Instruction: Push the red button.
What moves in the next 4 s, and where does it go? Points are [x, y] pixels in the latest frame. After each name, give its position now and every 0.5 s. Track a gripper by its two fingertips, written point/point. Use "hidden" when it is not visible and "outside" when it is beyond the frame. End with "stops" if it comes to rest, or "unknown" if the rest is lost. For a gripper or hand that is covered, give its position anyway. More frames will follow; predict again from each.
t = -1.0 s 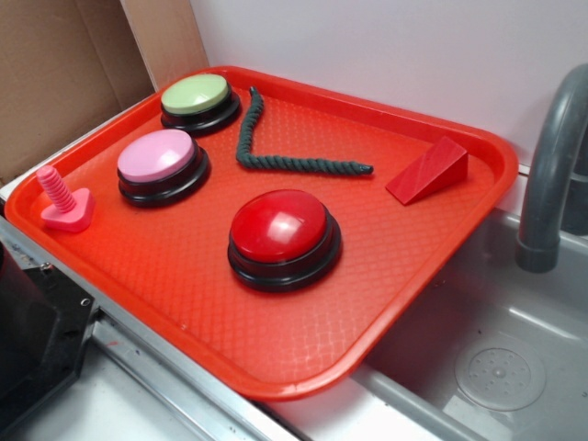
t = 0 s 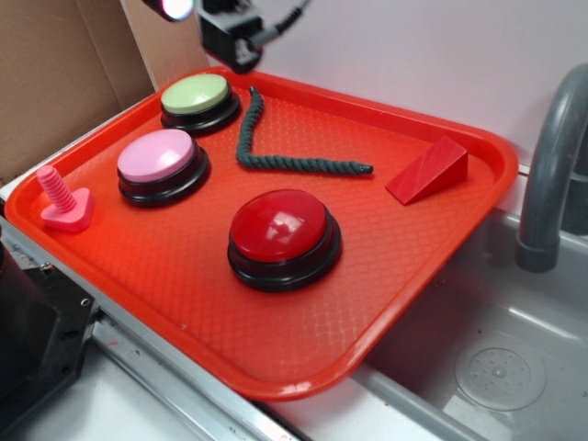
robot's right gripper: [185, 32]/[237, 74] [274, 127]/[314, 170] [280, 128]/[320, 171] [298, 171]/[337, 218] [283, 195]/[302, 248] [306, 203]/[321, 260] [300, 183]/[314, 240] [280, 149]/[296, 205] [292, 130]/[312, 178]

